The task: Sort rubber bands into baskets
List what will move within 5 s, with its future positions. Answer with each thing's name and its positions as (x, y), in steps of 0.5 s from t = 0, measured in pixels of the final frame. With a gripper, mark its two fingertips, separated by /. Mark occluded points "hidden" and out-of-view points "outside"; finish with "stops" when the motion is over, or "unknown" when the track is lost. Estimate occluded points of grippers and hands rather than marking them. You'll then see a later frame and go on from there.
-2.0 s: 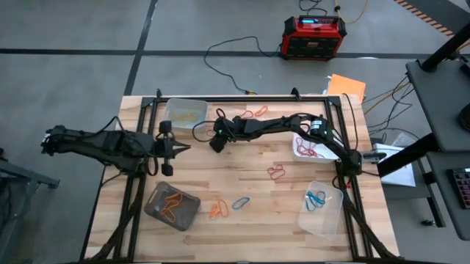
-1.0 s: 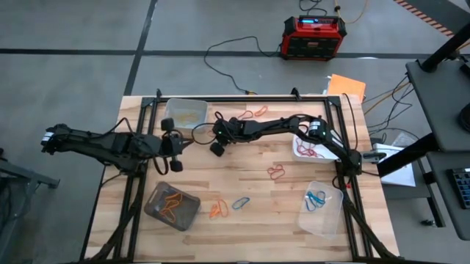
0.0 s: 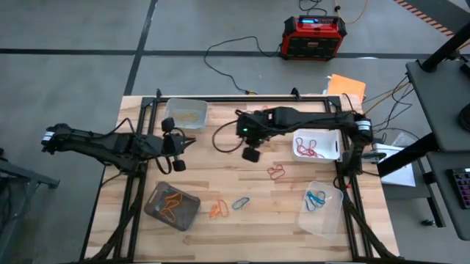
red rubber band: (261, 143) (285, 146) (308, 148) stops
robot's left gripper: (196, 139)/(196, 139) (201, 142)/(201, 142) (204, 143)/(204, 143) (209, 145)/(209, 145) (211, 145)/(211, 145) (212, 146)/(212, 146) (215, 155)/(215, 155) (219, 182)/(219, 182) (214, 195)/(214, 195) (214, 197)/(214, 199) (215, 198)/(215, 202)
robot's right gripper: (246, 140)/(246, 140) (288, 128)/(288, 128) (310, 134)/(310, 134) (313, 139)/(313, 139) (303, 137)/(303, 137) (301, 137)/(303, 134) (297, 132)/(301, 128) (288, 129)/(292, 125) stops

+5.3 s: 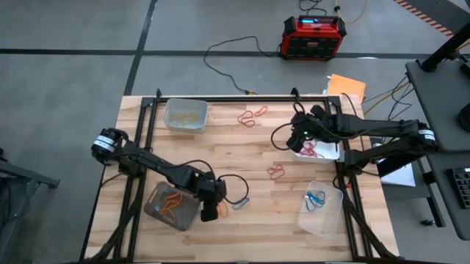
orange rubber band: hidden hidden hidden (214, 211) hidden hidden hidden (214, 210) (213, 209) (188, 203) hidden
robot's left gripper: (217, 201)/(217, 205) (220, 203)/(220, 208) (216, 203)/(216, 207) (215, 205)/(215, 209) (215, 205)/(215, 209) (215, 203)/(215, 207) (217, 206)/(217, 207) (218, 208)/(218, 208) (217, 202)/(217, 202) (206, 196)/(206, 196) (175, 192)/(175, 192)

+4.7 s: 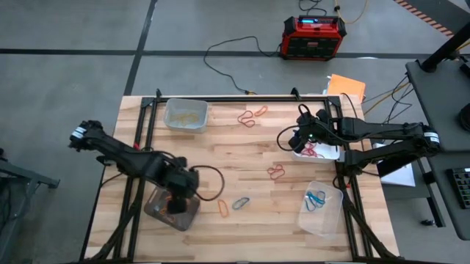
red rubber band: (276, 172) (276, 172) (276, 172) (276, 172) (276, 172) (276, 172) hidden hidden (255, 170) (246, 172) (246, 172)
robot's left gripper: (187, 190)/(187, 190) (171, 192)/(171, 192) (168, 191)/(168, 193) (176, 193)/(174, 199) (208, 192)/(205, 198) (217, 193)/(215, 200) (219, 187)/(218, 194) (219, 182)/(219, 189) (226, 182)/(227, 189) (236, 174)/(238, 184) (243, 165)/(248, 180)
robot's right gripper: (294, 131)/(299, 125) (293, 130)/(300, 125) (293, 129)/(299, 125) (286, 127)/(292, 122) (270, 151)/(272, 145) (275, 169)/(276, 162) (274, 175)/(274, 168) (274, 172)/(274, 172) (255, 168)/(255, 168) (248, 170)/(248, 170) (248, 170)/(248, 170)

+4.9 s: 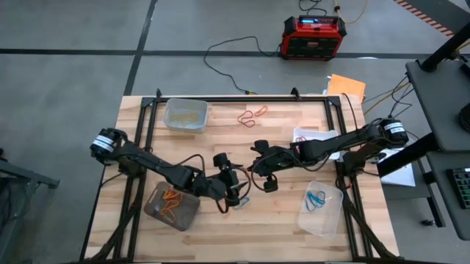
red rubber band: (246, 172) (246, 172) (246, 172) (242, 173) hidden hidden hidden hidden hidden (219, 114) hidden
robot's left gripper: (243, 166)/(247, 181) (244, 165)/(247, 176) (249, 172)/(249, 173) (244, 172)/(244, 172) (223, 153)/(223, 153) (194, 114)/(194, 114) (182, 107)/(182, 107) (182, 113)/(182, 113) (211, 112)/(211, 112) (227, 119)/(227, 119) (230, 119)/(230, 121)
robot's right gripper: (248, 170)/(248, 170) (248, 170)/(248, 170) (248, 170)/(248, 170) (248, 172)/(247, 167) (252, 169)/(251, 159) (249, 169)/(249, 158) (248, 144)/(251, 135) (251, 128)/(255, 120) (234, 128)/(236, 119) (225, 123)/(228, 113) (226, 121)/(226, 120)

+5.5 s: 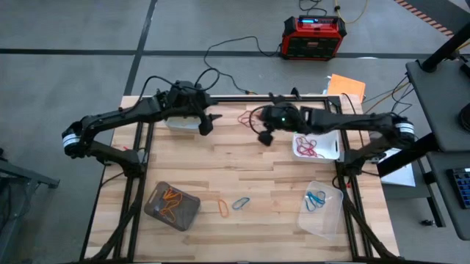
blue rubber band: (241, 203) (241, 203) (241, 203) (241, 203) (241, 203) (241, 203) (241, 203) (241, 203) (243, 203) (248, 201) (251, 200)
robot's left gripper: (219, 105)/(222, 115) (222, 113)/(224, 123) (226, 127)/(227, 137) (225, 154)/(224, 165) (235, 172)/(235, 184) (244, 184)/(245, 194) (241, 195)/(243, 205) (241, 196)/(243, 204) (243, 202)/(243, 202) (251, 201)/(251, 201) (251, 198)/(251, 198)
robot's right gripper: (255, 118)/(255, 118) (307, 135)/(307, 135) (307, 144)/(312, 139) (279, 149)/(284, 142) (275, 167)/(279, 159) (275, 174)/(278, 166) (276, 178)/(279, 170) (276, 183)/(279, 175) (270, 188)/(273, 180) (260, 200)/(261, 191) (255, 205)/(256, 195)

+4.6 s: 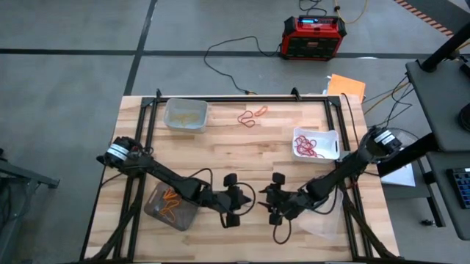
robot's left gripper: (251, 200)/(251, 200) (251, 198)/(251, 198) (253, 199)/(253, 199) (253, 201)/(253, 205) (250, 199)/(251, 210) (245, 201)/(246, 212) (244, 200)/(245, 211) (244, 200)/(245, 211) (231, 206)/(230, 216) (222, 199)/(219, 209) (222, 197)/(220, 204)
robot's right gripper: (258, 201)/(259, 193) (254, 204)/(255, 195) (253, 203)/(253, 198) (255, 205)/(255, 205) (279, 199)/(279, 199) (318, 202)/(318, 202) (320, 218)/(320, 217) (319, 217)/(319, 212) (301, 207)/(301, 199) (277, 198)/(277, 189) (274, 199)/(273, 190)

